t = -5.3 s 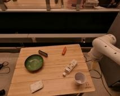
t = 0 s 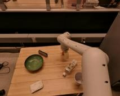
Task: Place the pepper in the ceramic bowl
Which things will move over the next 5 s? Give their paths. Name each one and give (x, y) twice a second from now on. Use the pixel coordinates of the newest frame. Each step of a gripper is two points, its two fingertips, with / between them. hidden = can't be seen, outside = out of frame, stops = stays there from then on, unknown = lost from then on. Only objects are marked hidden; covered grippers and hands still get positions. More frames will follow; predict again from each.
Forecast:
robot's right gripper: (67, 59)/(63, 51) (66, 57)/(62, 51) (64, 57)/(60, 52) (58, 55)/(57, 53) (62, 56)/(57, 49) (62, 56)/(57, 49) (62, 56)/(57, 48) stops

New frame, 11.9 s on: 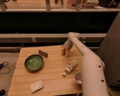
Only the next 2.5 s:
robot's right gripper: (67, 57)/(62, 48) (67, 57)/(62, 48) (66, 56)/(63, 49) (65, 54)/(64, 52) (65, 53)/(64, 52) (64, 52)/(64, 52)

